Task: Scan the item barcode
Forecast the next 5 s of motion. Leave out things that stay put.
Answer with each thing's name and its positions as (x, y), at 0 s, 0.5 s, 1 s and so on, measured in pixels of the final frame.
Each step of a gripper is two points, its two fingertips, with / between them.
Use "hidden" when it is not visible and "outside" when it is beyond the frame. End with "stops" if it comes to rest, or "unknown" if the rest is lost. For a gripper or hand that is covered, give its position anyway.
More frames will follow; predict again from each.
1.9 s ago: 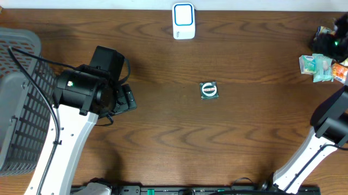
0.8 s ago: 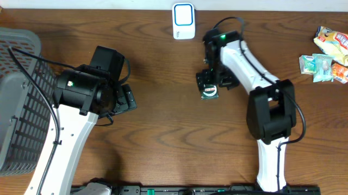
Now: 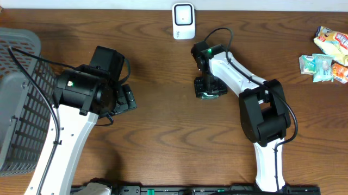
small dark green box with round white label: (209, 90) (209, 90) (207, 91) (201, 92) (197, 95) (195, 108) (195, 115) stops
robot's right gripper: (201, 96)/(218, 94) (202, 94)/(214, 94) (200, 93)/(211, 94) (199, 98)/(204, 98) (198, 100)/(201, 97) (198, 103)/(204, 99) (192, 108)/(205, 109) (191, 120)/(214, 116) (187, 123)/(211, 119) (190, 112)/(215, 107) (186, 118)/(209, 110)

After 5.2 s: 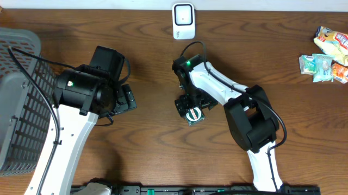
small dark green box with round white label: (194, 114) (194, 114) (194, 114) (194, 114) hidden hidden hidden hidden hidden hidden (183, 122)
robot's right gripper: (185, 117)/(208, 110) (184, 112)/(207, 105) (177, 103)/(202, 94) (183, 113)/(207, 105) (185, 120)/(205, 112) (186, 120)/(205, 112) (187, 121)/(204, 114) (189, 119)/(202, 114) (189, 121)/(204, 115) (190, 121)/(203, 116) (178, 126)/(190, 121)

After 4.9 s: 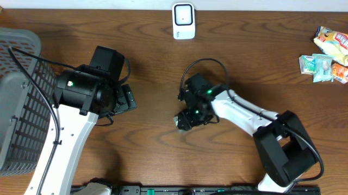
robot's right gripper: (179, 127)/(191, 122) (184, 122)/(194, 118) (177, 131)/(197, 120) (179, 131)/(200, 120) (178, 122)/(200, 110) (178, 126)/(194, 107) (178, 126)/(191, 108) (177, 127)/(187, 113) (179, 129)/(189, 116) stops

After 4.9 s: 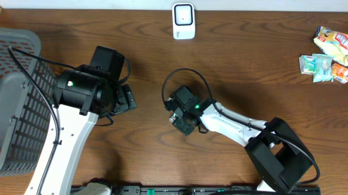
small dark green box with round white label: (179, 120) (184, 112) (185, 107) (182, 101) (180, 77) (181, 72) (181, 67) (181, 67) (180, 69) (180, 77) (180, 83)
robot's right gripper: (179, 127)/(188, 116) (183, 120)/(192, 113) (185, 113)/(189, 109) (184, 107)/(182, 103) (179, 82)/(182, 81) (179, 73)/(183, 74) (179, 72)/(182, 70) (179, 71)/(182, 70) (179, 73)/(182, 72) (179, 82)/(182, 83) (179, 88)/(183, 88)

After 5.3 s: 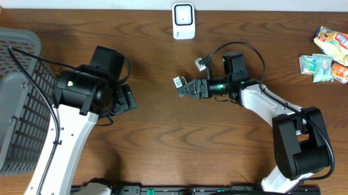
small dark green box with round white label: (181, 86) (181, 87) (181, 88) (182, 89) (185, 92) (189, 93) (191, 94) (191, 94) (183, 97) (186, 94) (190, 92)
robot's right gripper: (180, 91)/(184, 90) (180, 92)/(184, 91) (180, 93)/(184, 92) (181, 95)/(186, 94) (183, 97)/(189, 96) (189, 99)/(196, 98) (196, 101)/(205, 100) (188, 99)/(195, 97) (182, 103)/(185, 99) (188, 99)/(189, 96) (190, 99)/(191, 95)

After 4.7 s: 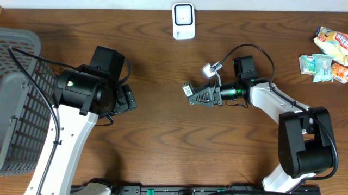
robot's right gripper: (190, 99)/(191, 95) (190, 99)/(191, 95) (190, 99)/(191, 95) (189, 100)/(191, 96) (187, 104)/(194, 101) (191, 104)/(200, 101) (195, 106)/(206, 99) (202, 104)/(213, 97) (210, 98)/(221, 91) (206, 100)/(219, 93) (199, 102)/(217, 96)

